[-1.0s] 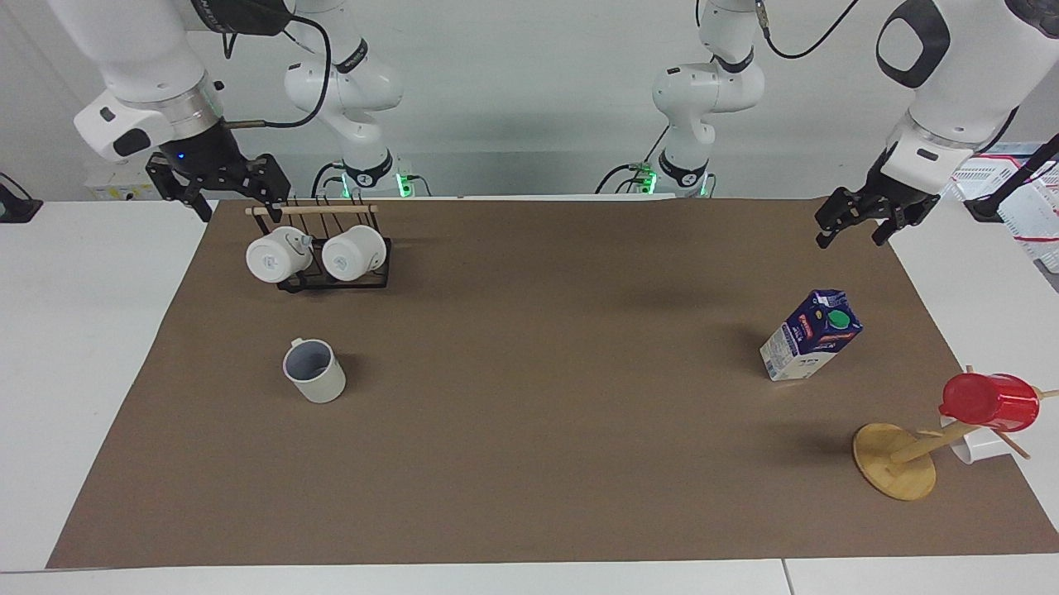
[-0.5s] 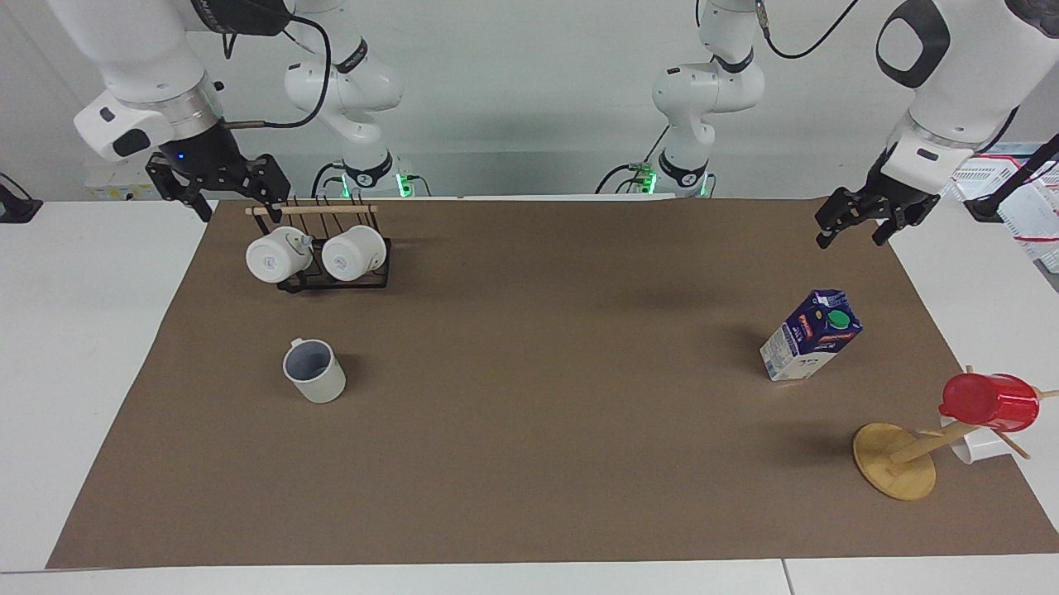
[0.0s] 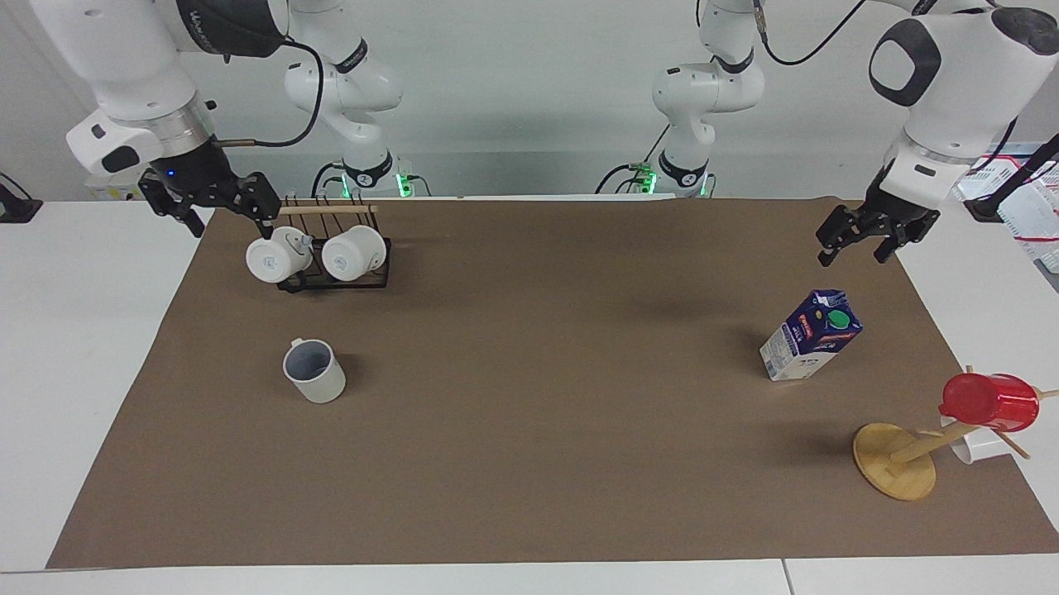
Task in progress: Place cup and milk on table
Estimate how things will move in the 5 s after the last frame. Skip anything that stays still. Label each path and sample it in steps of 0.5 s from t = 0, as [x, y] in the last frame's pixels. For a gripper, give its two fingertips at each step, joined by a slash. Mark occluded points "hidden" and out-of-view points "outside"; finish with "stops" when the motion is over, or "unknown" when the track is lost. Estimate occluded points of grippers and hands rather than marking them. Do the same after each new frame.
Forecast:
white cup with dark interior: [314, 370] [314, 370] [314, 370] [314, 370] [323, 373] [401, 355] [469, 345] [490, 344] stops
blue and white milk carton: [811, 336] [811, 336] [811, 336] [812, 337] [814, 337] [823, 334] [820, 333] [764, 332] [664, 330] [595, 331] [562, 337]
robot's left gripper: [827, 264]/[879, 260] [805, 317]/[852, 312] [801, 327]/[848, 322] [816, 329]/[841, 326] [818, 327]/[841, 325] [830, 319]/[853, 317] [835, 314]/[859, 311] [779, 317]/[803, 315] [653, 311]/[676, 308] [574, 314]/[598, 311] [552, 321]/[575, 318]
robot's right gripper: [202, 233]/[266, 235] [202, 306]/[266, 293] [261, 367]/[315, 350] [274, 382]/[322, 367] [295, 381]/[304, 378] [370, 359]/[372, 358] [472, 340]/[474, 340] [466, 343]/[468, 342] [469, 347]/[476, 346] [382, 320]/[431, 324] [276, 261]/[333, 268]

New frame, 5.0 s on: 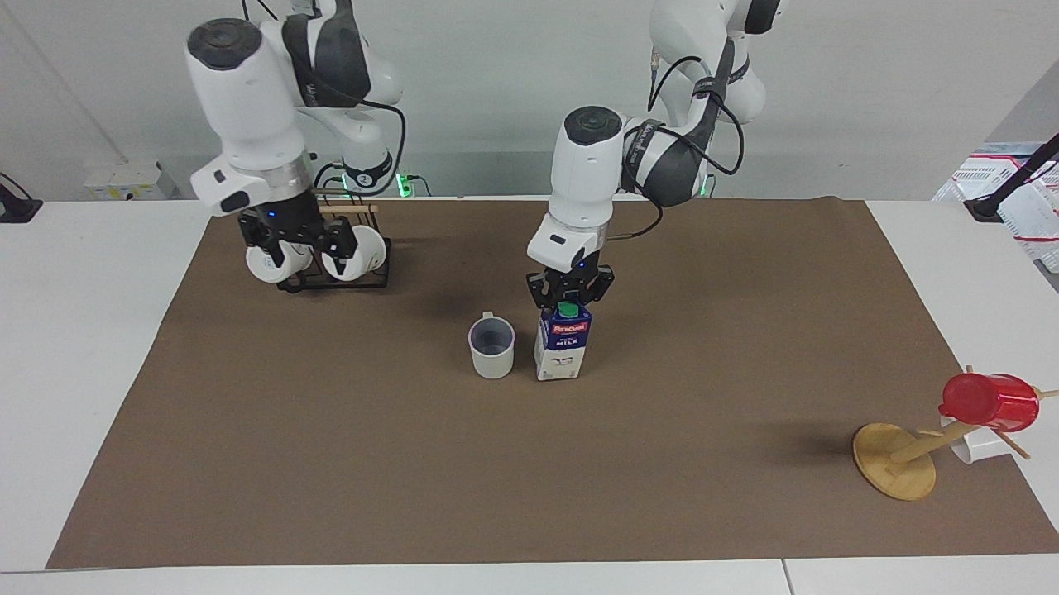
robot's left gripper: [552, 321]/[575, 318] [543, 320]/[566, 317] [529, 317]/[578, 312] [533, 305]/[583, 299] [575, 294]/[625, 285] [705, 308]/[757, 299] [812, 292]/[865, 287] [847, 278]/[898, 271] [856, 260]/[908, 253] [848, 248]/[900, 242] [848, 246]/[901, 240]
robot's right gripper: [281, 263]/[338, 270] [194, 207]/[257, 213] [203, 217]/[266, 222] stops

